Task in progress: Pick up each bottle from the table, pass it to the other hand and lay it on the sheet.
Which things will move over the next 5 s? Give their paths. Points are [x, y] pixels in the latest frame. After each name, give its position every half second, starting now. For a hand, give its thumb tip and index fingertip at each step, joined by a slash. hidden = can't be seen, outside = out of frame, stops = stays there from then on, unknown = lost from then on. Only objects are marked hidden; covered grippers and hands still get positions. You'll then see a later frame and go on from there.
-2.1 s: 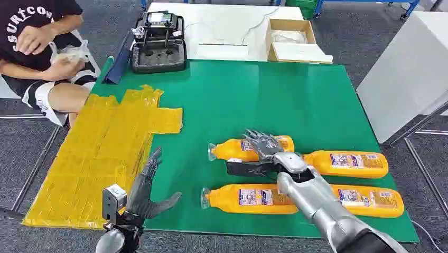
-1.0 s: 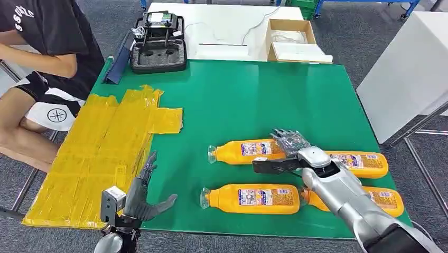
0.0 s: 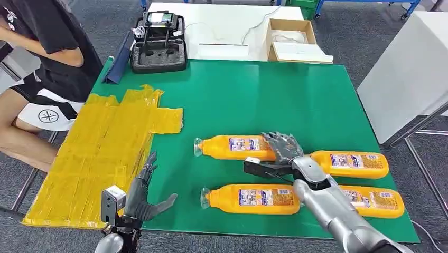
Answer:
orange detergent bottle: [243, 147] [232, 127] [237, 122] [208, 136] [184, 147] [179, 151] [176, 153] [173, 159] [168, 164] [155, 165] [138, 161]
left robot hand: [176, 195]/[155, 152] [193, 195]/[177, 143] [210, 188]/[198, 125] [208, 178]/[195, 118] [206, 170]/[191, 113] [202, 170]/[188, 120] [196, 172]/[185, 132] [182, 177]/[177, 137] [169, 182]/[171, 142] [161, 181]/[170, 149] [148, 176]/[156, 146]
right robot hand: [265, 161]/[262, 133] [251, 157]/[255, 125] [228, 162]/[252, 134] [208, 176]/[226, 143] [191, 188]/[205, 150] [189, 190]/[200, 153] [193, 191]/[205, 151] [221, 190]/[241, 137] [243, 189]/[269, 124] [245, 189]/[269, 121] [243, 193]/[262, 123]

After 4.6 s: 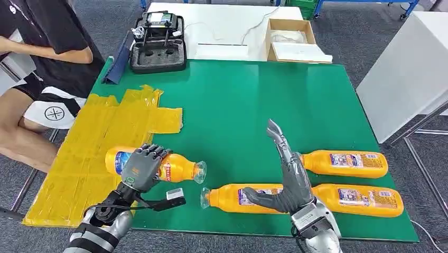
orange detergent bottle: [153, 165] [135, 160] [120, 154] [106, 149] [101, 147] [100, 146] [119, 99] [146, 64] [155, 63] stops
orange detergent bottle: [252, 198] [252, 198] [252, 198] [252, 198] [252, 198] [252, 198] [252, 198] [252, 198] [249, 192] [246, 182] [250, 178]
left robot hand: [160, 180]/[170, 150] [145, 174]/[152, 145] [138, 162]/[137, 135] [134, 148]/[122, 125] [131, 140]/[114, 110] [132, 134]/[98, 99] [136, 139]/[92, 100] [147, 149]/[104, 104] [156, 154]/[115, 105] [160, 157]/[120, 106] [164, 160]/[128, 110]
right robot hand: [245, 189]/[270, 120] [242, 194]/[261, 124] [234, 197]/[246, 132] [224, 200]/[230, 141] [229, 204]/[226, 153] [263, 222]/[248, 178] [277, 226]/[259, 186] [257, 219]/[246, 178] [244, 209]/[235, 171] [242, 199]/[232, 167] [244, 194]/[239, 160]
human hand on the left: outside outside outside [49, 95]/[49, 103] [58, 94]/[58, 102] [74, 120]/[72, 135] [111, 98]/[119, 110] [142, 70]/[158, 78] [129, 71]/[141, 79] [97, 76]/[100, 83] [93, 80]/[96, 86]
human hand on the right: outside [4, 48]/[0, 56] [6, 31]/[0, 38] [8, 10]/[0, 15] [7, 1]/[0, 5] [84, 11]/[87, 10] outside [155, 8]/[167, 6] [154, 10]/[165, 8] [153, 13]/[162, 10] [149, 16]/[159, 13]

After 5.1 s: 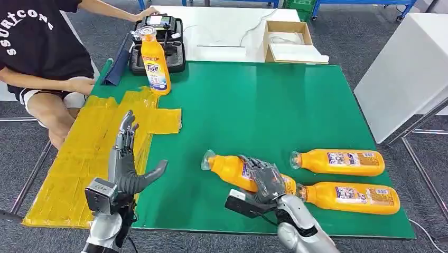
orange detergent bottle: [249, 175] [246, 143] [219, 154] [193, 164] [185, 164] [178, 163] [175, 159] [171, 153] [162, 142] [158, 149] [138, 158]
smartphone: [158, 15] [158, 10] [106, 52] [54, 94] [52, 99] [53, 101] [60, 93] [66, 88] [66, 88] stops
clear water bottle: hidden hidden hidden hidden hidden hidden hidden [125, 4] [139, 5] [145, 6] [143, 6]
left robot hand: [166, 161]/[131, 111] [186, 182]/[171, 124] [188, 180]/[177, 123] [190, 178]/[183, 121] [191, 179]/[187, 123] [192, 177]/[189, 126] [189, 170]/[183, 129] [185, 162]/[177, 131] [181, 152]/[171, 124] [177, 164]/[176, 136] [157, 175]/[165, 148]
right robot hand: [243, 191]/[239, 157] [238, 162]/[256, 128] [215, 174]/[230, 137] [192, 187]/[203, 147] [189, 189]/[195, 146] [185, 190]/[188, 144] [180, 188]/[186, 140] [180, 185]/[190, 134] [200, 176]/[225, 125] [221, 172]/[251, 118] [240, 171]/[271, 115]
human hand on the left: [92, 80]/[94, 86] [94, 78]/[96, 84] [66, 80]/[71, 92] [38, 83]/[46, 99] [41, 91]/[45, 105] [45, 95]/[45, 109] [52, 87]/[55, 102] [57, 81]/[63, 96] [57, 82]/[61, 97] [56, 85]/[59, 98] [54, 86]/[57, 99]
human hand on the right: [148, 15]/[158, 12] [148, 13]/[155, 8] [102, 42]/[114, 46] [56, 70]/[73, 84] outside outside outside outside outside outside outside

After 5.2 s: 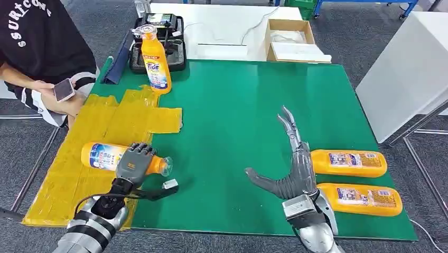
orange detergent bottle: [125, 159] [115, 156] [120, 153] [125, 152] [127, 153] [127, 153] [127, 153] [127, 153] [114, 125] [116, 72] [120, 68]
smartphone: [64, 90] [66, 91] [68, 89] [66, 87] [82, 58] [114, 17] hidden hidden hidden hidden hidden
clear water bottle: [142, 7] [142, 7] [142, 7] [142, 7] [142, 7] [142, 7] [142, 7] [118, 3] [71, 7] [44, 14] [43, 20]
left robot hand: [146, 175]/[154, 149] [139, 172]/[147, 143] [151, 177]/[153, 141] [157, 175]/[145, 134] [142, 172]/[118, 130] [124, 185]/[109, 139] [142, 201]/[133, 150] [146, 203]/[140, 152] [148, 201]/[142, 155] [153, 196]/[147, 154] [158, 192]/[151, 153]
right robot hand: [246, 170]/[278, 115] [246, 170]/[277, 116] [249, 169]/[280, 117] [252, 168]/[283, 117] [277, 172]/[296, 123] [326, 181]/[329, 134] [364, 186]/[366, 139] [371, 186]/[374, 146] [371, 183]/[377, 144] [357, 179]/[361, 142] [349, 172]/[351, 145]
human hand on the left: [54, 86]/[57, 99] [55, 87]/[59, 99] [58, 87]/[62, 99] [56, 86]/[62, 96] [74, 56]/[83, 65] [116, 20]/[126, 31] [142, 38]/[146, 50] [120, 70]/[125, 82] [99, 106]/[98, 131] [120, 81]/[135, 92] [82, 78]/[91, 86]
human hand on the right: outside outside outside outside outside outside [136, 4]/[143, 1] outside [70, 1]/[81, 2] [45, 3]/[53, 10] [40, 7]/[47, 15]

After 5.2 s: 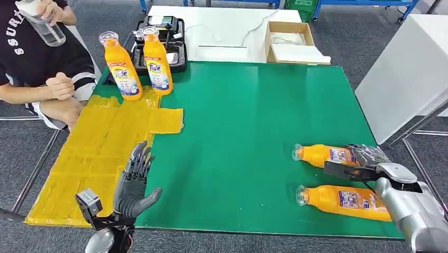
orange detergent bottle: [339, 157] [330, 142] [327, 126] [319, 119] [282, 133] [223, 154] [203, 160] [189, 162] [182, 164] [179, 162] [176, 160]
clear water bottle: [42, 23] [37, 25] [34, 26] [35, 24] [58, 18] [111, 7] [149, 5] [154, 7] stops
left robot hand: [160, 190]/[152, 153] [164, 190]/[157, 158] [175, 192]/[166, 155] [193, 192]/[180, 143] [201, 187]/[190, 133] [204, 178]/[194, 120] [207, 178]/[195, 118] [208, 181]/[196, 120] [206, 182]/[199, 126] [203, 180]/[196, 141] [201, 174]/[191, 141]
right robot hand: [346, 170]/[347, 146] [339, 159]/[339, 129] [328, 147]/[340, 116] [300, 142]/[332, 122] [256, 156]/[288, 143] [207, 182]/[237, 161] [196, 193]/[220, 164] [194, 193]/[206, 155] [196, 189]/[195, 145] [195, 188]/[195, 144] [195, 186]/[204, 138]
human hand on the left: [67, 77]/[73, 84] [70, 83]/[76, 91] [73, 87]/[79, 95] [83, 79]/[91, 82] [95, 69]/[104, 66] [91, 73]/[94, 75] [93, 71]/[99, 71] [97, 69]/[106, 64] stops
human hand on the right: [38, 8]/[45, 17] [33, 9]/[38, 19] [30, 9]/[34, 20] [32, 8]/[36, 18] [34, 7]/[38, 16] outside outside [144, 7]/[149, 1] [146, 8]/[150, 1] stops

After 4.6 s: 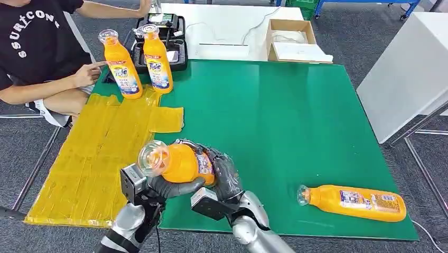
orange detergent bottle: [179, 162] [176, 159] [166, 160] [153, 162] [127, 158] [129, 155] [145, 155] stops
clear water bottle: [154, 7] [154, 7] [154, 7] [154, 7] [154, 7] [154, 7] [154, 7] [154, 7] [154, 7] [152, 6] [142, 3]
left robot hand: [203, 180]/[195, 145] [201, 172]/[190, 140] [179, 176]/[179, 143] [162, 181]/[170, 149] [139, 173]/[146, 143] [149, 171]/[145, 130] [167, 175]/[158, 134] [172, 184]/[155, 143] [168, 180]/[135, 141] [175, 183]/[143, 141] [183, 186]/[151, 142]
right robot hand: [195, 187]/[195, 144] [195, 185]/[206, 136] [227, 178]/[249, 125] [253, 175]/[280, 120] [258, 174]/[283, 122] [257, 175]/[283, 124] [256, 178]/[279, 128] [272, 194]/[283, 150] [308, 210]/[321, 164] [350, 217]/[360, 174] [380, 222]/[388, 185]
human hand on the left: [99, 68]/[107, 63] [99, 68]/[107, 63] [97, 66]/[103, 63] [96, 66]/[100, 64] [97, 66]/[102, 67] [98, 67]/[104, 69] [94, 68]/[99, 71] [88, 72]/[93, 76] [92, 77]/[97, 80] [92, 75]/[97, 78] [93, 73]/[98, 77]

